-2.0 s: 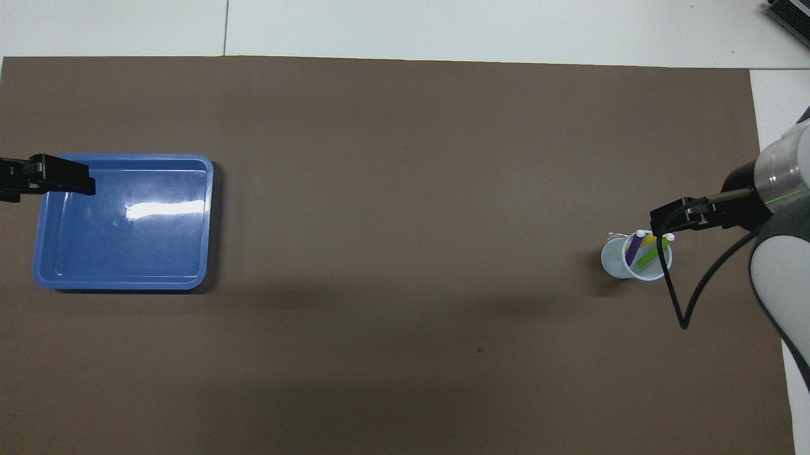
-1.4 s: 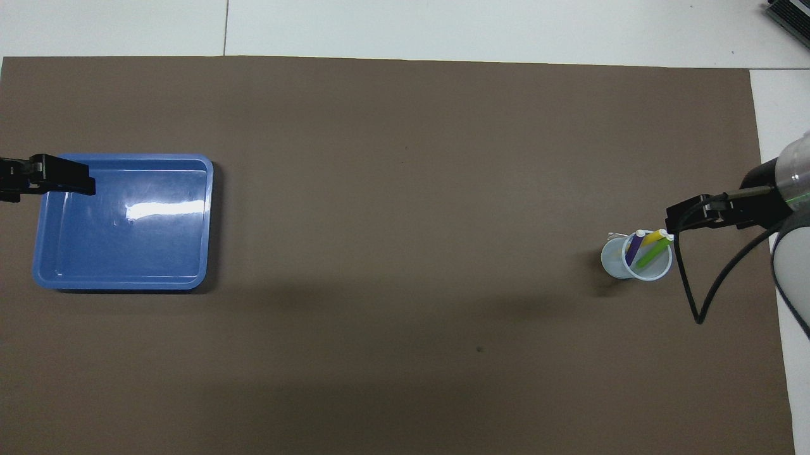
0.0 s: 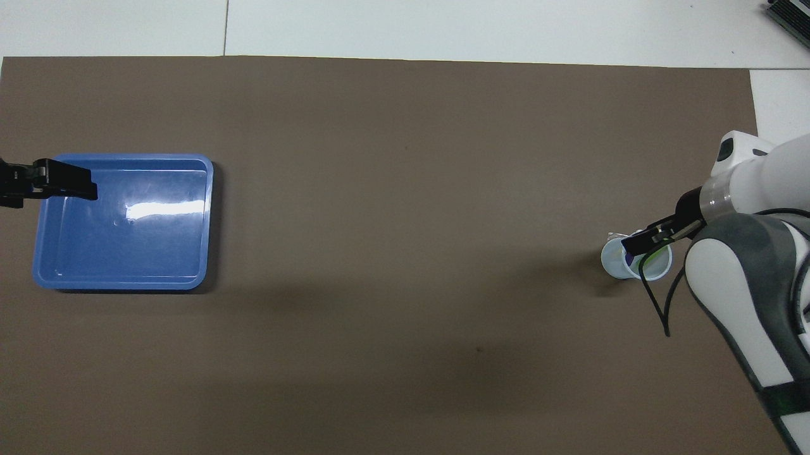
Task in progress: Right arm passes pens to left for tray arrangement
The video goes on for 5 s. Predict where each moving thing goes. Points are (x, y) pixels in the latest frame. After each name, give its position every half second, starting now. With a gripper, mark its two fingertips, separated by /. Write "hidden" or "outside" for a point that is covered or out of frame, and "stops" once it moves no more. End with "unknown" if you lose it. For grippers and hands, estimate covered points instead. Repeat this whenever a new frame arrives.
purple pen: (634, 249) (634, 249) (634, 249) (634, 249) (634, 249) (634, 249) (636, 249) (580, 235) (505, 220) (374, 205) (322, 208)
robot's left gripper: (88, 191)/(18, 199) (82, 195)/(12, 203) (85, 197)/(14, 206) (92, 203)/(22, 212) (122, 208)/(57, 223) (168, 217)/(113, 243) (168, 217)/(113, 244) (174, 213)/(124, 248) (200, 179)/(186, 243) (263, 170)/(276, 235) (287, 181)/(305, 242)
robot's right gripper: (669, 224)/(627, 245) (644, 227)/(618, 240) (643, 229)/(617, 241) (647, 227)/(621, 238) (643, 231)/(630, 237) (640, 235)/(633, 237) (660, 226)/(652, 230) (639, 215)/(630, 219) (535, 197)/(526, 195) (404, 192)/(396, 185) (350, 206)/(344, 197)

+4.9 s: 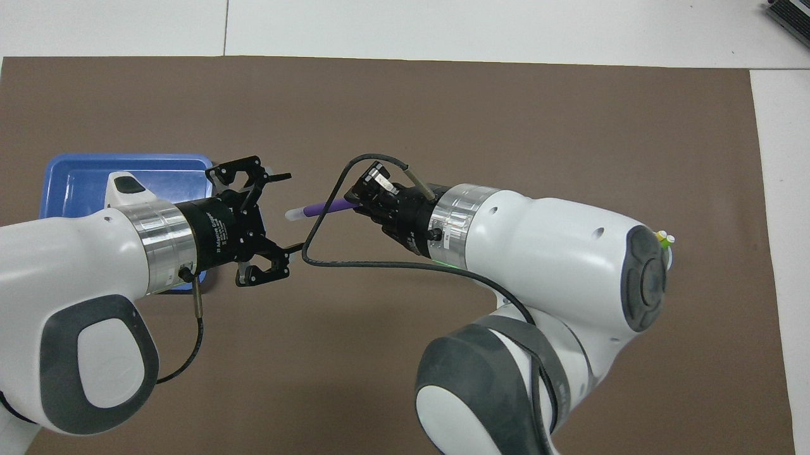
purple pen: (323, 207) (316, 211) (316, 211) (319, 214) (324, 220) (332, 229) (301, 250) (217, 281) (168, 278) (150, 264) (161, 239)
robot's left gripper: (285, 179)/(303, 241) (300, 186)/(318, 242) (313, 194)/(327, 238) (318, 207)/(321, 218) (319, 208)/(322, 219) (327, 220)/(329, 231) (286, 252)/(282, 262) (202, 270)/(194, 275) (152, 271)/(142, 273) (151, 251)/(142, 253) (163, 233)/(154, 234)
robot's right gripper: (353, 204)/(346, 196) (352, 206)/(346, 197) (352, 206)/(346, 197) (353, 209)/(346, 201) (354, 211)/(346, 200) (386, 222)/(351, 178) (492, 222)/(445, 204) (601, 217)/(558, 240) (646, 215)/(632, 256) (655, 228)/(649, 255) (662, 230)/(653, 254)

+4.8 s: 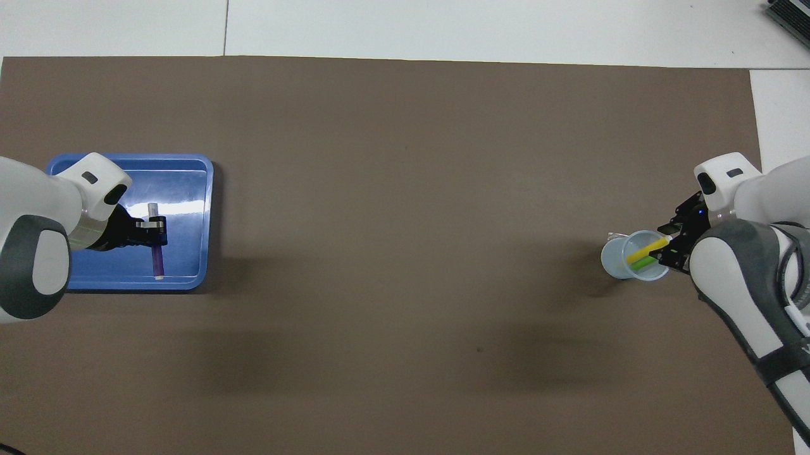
purple pen: (156, 241) (172, 232) (177, 228) stops
yellow pen: (648, 249) (647, 250) (647, 250) (648, 249) (647, 247) (646, 246) (631, 246) (587, 248) (496, 241) (401, 227) (334, 220)
robot's left gripper: (160, 238)/(151, 239) (175, 227)/(167, 228) (179, 224)/(171, 225) (181, 221)/(167, 223) (185, 221)/(161, 223) (173, 202)/(135, 207) (178, 192)/(130, 202) (208, 185)/(160, 209) (231, 170)/(196, 217) (255, 153)/(243, 216) (304, 177)/(296, 238)
robot's right gripper: (662, 231)/(654, 254) (661, 227)/(651, 253) (662, 230)/(653, 252) (666, 232)/(655, 253) (663, 237)/(658, 246) (663, 238)/(658, 246) (662, 233)/(657, 241) (641, 229)/(635, 236) (521, 224)/(512, 225) (401, 217)/(392, 213) (349, 226)/(341, 221)

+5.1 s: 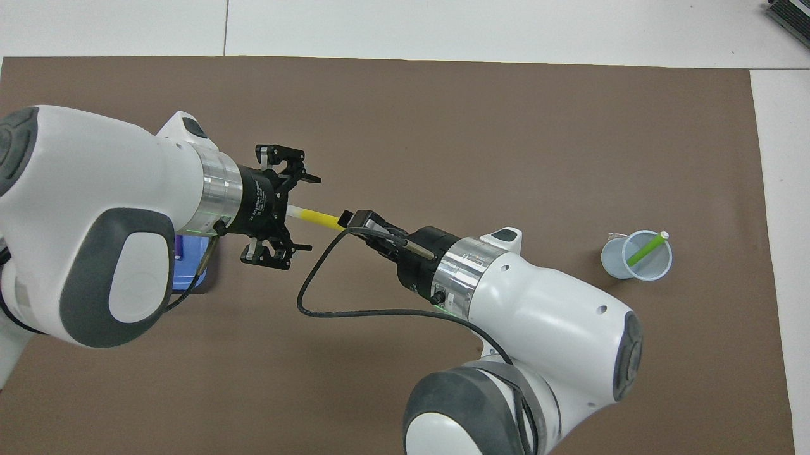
yellow pen: (320, 219) (322, 219) (323, 218) (324, 217) (323, 219) (321, 228) (258, 240) (189, 252) (138, 261) (105, 261) (98, 239)
robot's left gripper: (311, 182)/(304, 243) (315, 190)/(309, 246) (329, 191)/(326, 244) (328, 193)/(327, 243) (328, 210)/(328, 228) (322, 221)/(322, 233) (304, 227)/(302, 239) (216, 241)/(210, 250) (136, 263)/(126, 267) (95, 256)/(85, 257) (106, 237)/(97, 237)
robot's right gripper: (351, 224)/(343, 219) (353, 223)/(345, 217) (353, 223)/(345, 217) (354, 223)/(346, 217) (355, 222)/(347, 216) (350, 226)/(342, 221) (368, 229)/(344, 207) (402, 240)/(365, 210) (437, 221)/(395, 206) (481, 206)/(436, 209) (545, 195)/(504, 220)

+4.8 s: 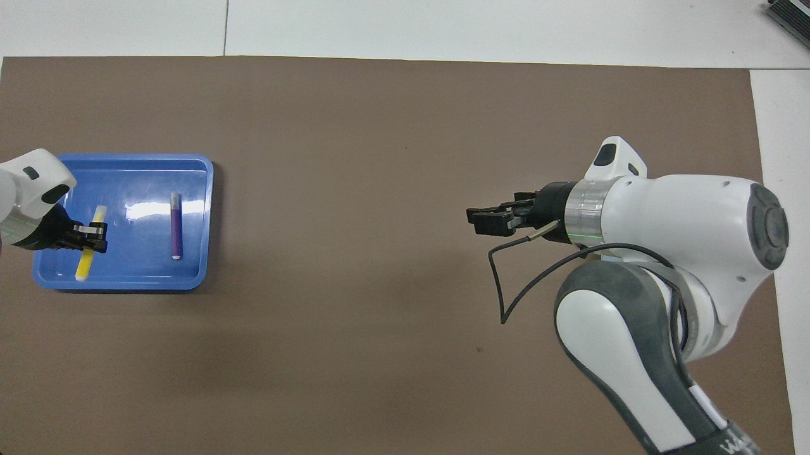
yellow pen: (91, 244) (113, 230) (127, 229) (137, 228) (137, 227) (137, 227) (137, 227) (137, 227) hidden hidden hidden
green pen: hidden hidden (647, 250) (647, 250) (647, 250) (647, 250) (649, 249) (653, 248) (669, 245) (660, 245) (577, 214)
robot's left gripper: (101, 242)/(91, 242) (119, 231)/(110, 231) (136, 227)/(128, 227) (139, 227)/(122, 227) (148, 228)/(103, 229) (141, 218)/(94, 218) (144, 204)/(96, 219) (170, 200)/(124, 231) (198, 213)/(154, 257) (218, 213)/(179, 264) (214, 203)/(189, 265)
robot's right gripper: (525, 197)/(482, 216) (607, 197)/(570, 229) (670, 195)/(634, 231) (708, 215)/(666, 235) (680, 243)/(641, 237) (681, 240)/(648, 229) (668, 239)/(649, 231) (662, 240)/(652, 236) (683, 237)/(674, 235) (690, 225)/(680, 224) (615, 202)/(608, 197)

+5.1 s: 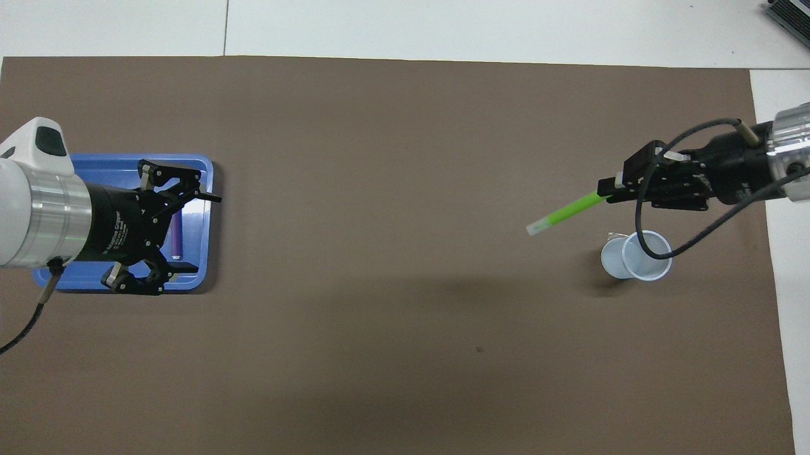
green pen: (568, 211) (446, 137) (368, 151) (330, 175) (327, 177) (328, 177) (329, 180) (335, 187) (326, 206) (254, 261) (168, 283)
robot's left gripper: (212, 199)/(191, 263) (251, 183)/(249, 253) (279, 152)/(286, 224) (296, 139)/(305, 211) (308, 137)/(318, 207) (314, 144)/(322, 206) (324, 170)/(326, 183) (324, 173)/(326, 186) (330, 190)/(330, 203) (253, 245)/(245, 254) (142, 273)/(131, 276)
robot's right gripper: (606, 195)/(599, 190) (480, 133)/(475, 123) (383, 165)/(377, 154) (365, 179)/(358, 168) (365, 179)/(358, 168) (365, 178)/(359, 168) (365, 181)/(358, 171) (366, 185)/(357, 171) (401, 193)/(370, 141) (491, 201)/(447, 170) (557, 233)/(505, 209)

